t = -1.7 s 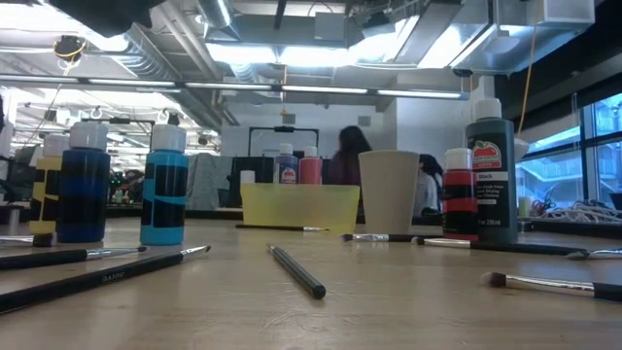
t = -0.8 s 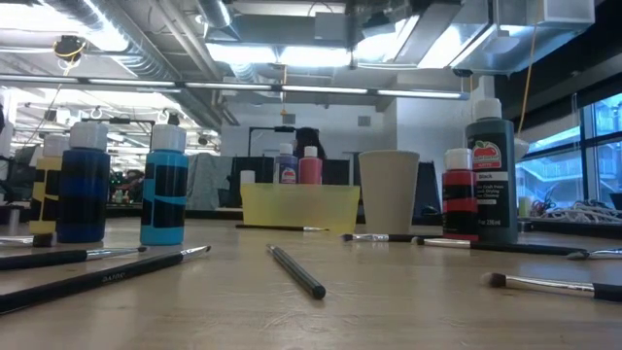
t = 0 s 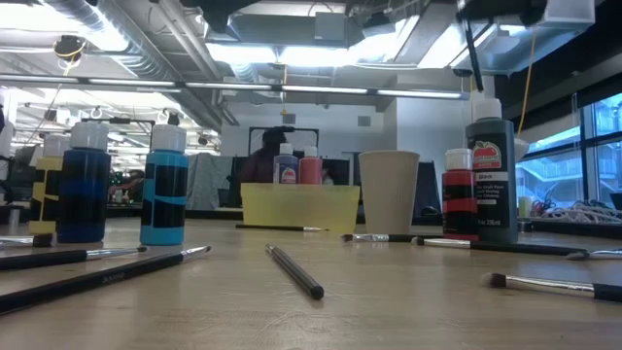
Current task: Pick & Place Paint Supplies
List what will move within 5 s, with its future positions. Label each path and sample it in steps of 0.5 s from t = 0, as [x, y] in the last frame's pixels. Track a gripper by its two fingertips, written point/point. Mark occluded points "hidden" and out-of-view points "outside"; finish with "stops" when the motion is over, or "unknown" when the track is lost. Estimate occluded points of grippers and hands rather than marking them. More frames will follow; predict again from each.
black-handled brush: [470, 47] [428, 74] [397, 109] [387, 130] [389, 139] [395, 151] [398, 156] [396, 170] [394, 184] hidden hidden
robot's left gripper: outside outside outside outside outside outside outside outside outside [275, 2]/outside [273, 9]/outside
robot's right gripper: [457, 23]/[458, 24] [415, 46]/[415, 47] [386, 87]/[386, 88] [377, 108]/[377, 110] [377, 111]/[378, 113] [380, 122]/[381, 123] [383, 129]/[384, 131] [383, 130]/[384, 131] [383, 131]/[386, 136] [382, 95]/[385, 106] outside

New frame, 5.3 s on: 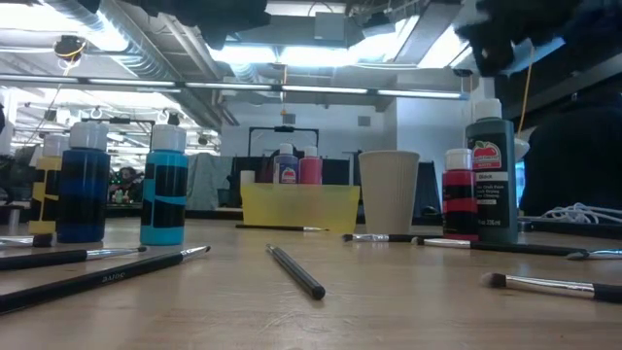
robot's left gripper: [271, 16]/[267, 4] [271, 16]/[267, 4] [271, 16]/[267, 4] [279, 48]/[276, 38] [285, 49]/[282, 38] [285, 48]/[282, 38] [285, 48]/[282, 38] [285, 48]/[282, 38] [286, 45]/[283, 35] [287, 42]/[284, 32] [289, 38]/[286, 28]
robot's right gripper: [475, 11]/[455, 36] [490, 38]/[479, 60] [484, 77]/[477, 93] [476, 90]/[471, 103] [484, 68]/[479, 83] [491, 89]/[488, 103] [490, 89]/[487, 105] [487, 96]/[485, 109] [476, 109]/[478, 116] [476, 112]/[479, 119] [469, 123]/[473, 127]

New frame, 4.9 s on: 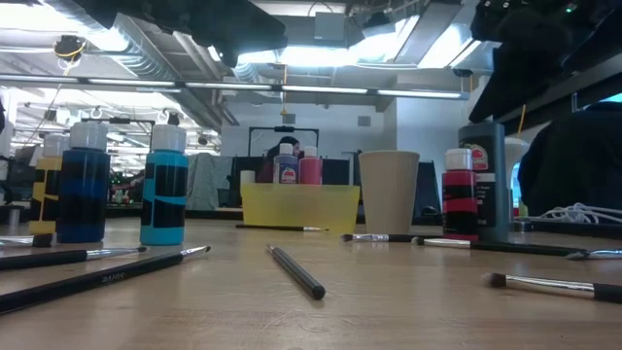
large black paint bottle: [483, 175] [483, 175] [482, 175] [488, 153] [453, 77] [412, 68] [363, 90] [346, 138] [340, 170] [337, 183] [336, 183]
robot's left gripper: [289, 38]/[286, 28] [288, 38]/[286, 28] [288, 38]/[286, 28] [288, 39]/[286, 28] [281, 17]/[278, 5] [264, 4]/outside [238, 16]/[239, 8] [238, 38]/[241, 32] [234, 49]/[237, 45] [229, 63]/[232, 61] [229, 65]/[232, 63]
robot's right gripper: [469, 122]/[473, 127] [471, 123]/[473, 127] [470, 123]/[472, 127] [473, 96]/[475, 101] [449, 26]/[454, 33] [409, 26]/[415, 31] [368, 63]/[374, 67] [346, 110]/[352, 112] [336, 141]/[342, 142] [333, 153]/[339, 154] [332, 154]/[338, 155]

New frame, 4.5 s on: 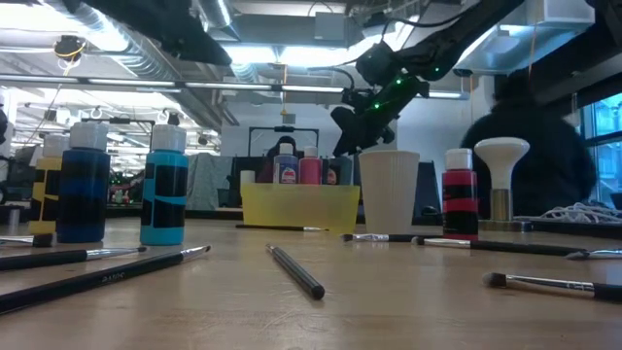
robot's left gripper: [229, 63]/[232, 61] [229, 65]/[232, 63] [227, 69]/[230, 67] [227, 69]/[230, 67] [228, 68]/[230, 66] [228, 68]/[230, 66] [227, 71]/[229, 68] [228, 69]/[222, 61] [260, 83]/[247, 84] [299, 116]/[293, 116] [316, 144]/[309, 147]
robot's right gripper: [333, 153]/[339, 154] [332, 154]/[338, 155] [332, 154]/[341, 156] [327, 151]/[336, 153] [326, 133]/[335, 134] [324, 124]/[333, 126] [320, 121]/[329, 123] [302, 101]/[309, 106] [324, 1]/[325, 15] outside outside

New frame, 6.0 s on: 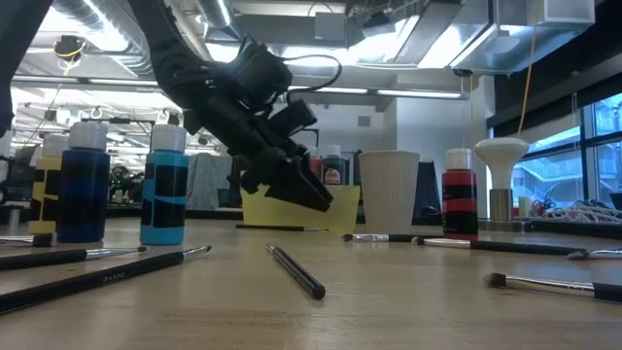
robot's left gripper: [333, 199]/[330, 206] [330, 202]/[328, 211] [326, 205]/[326, 215] [328, 204]/[328, 214] [331, 201]/[330, 212] [334, 214]/[333, 228] [338, 224]/[340, 238] [322, 232]/[326, 243] [315, 237]/[317, 247] [320, 233]/[322, 239] [326, 228]/[327, 237]

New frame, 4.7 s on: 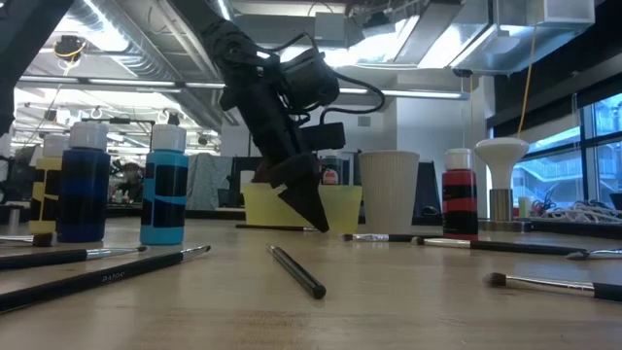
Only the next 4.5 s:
thin black-handled brush: [282, 227] [282, 227] [282, 227] [282, 227] [282, 226] [285, 217] stops
robot's left gripper: [322, 231]/[325, 237] [327, 229]/[328, 236] [327, 228]/[327, 237] [332, 240]/[332, 250] [317, 241]/[317, 248] [315, 243]/[315, 247] stops

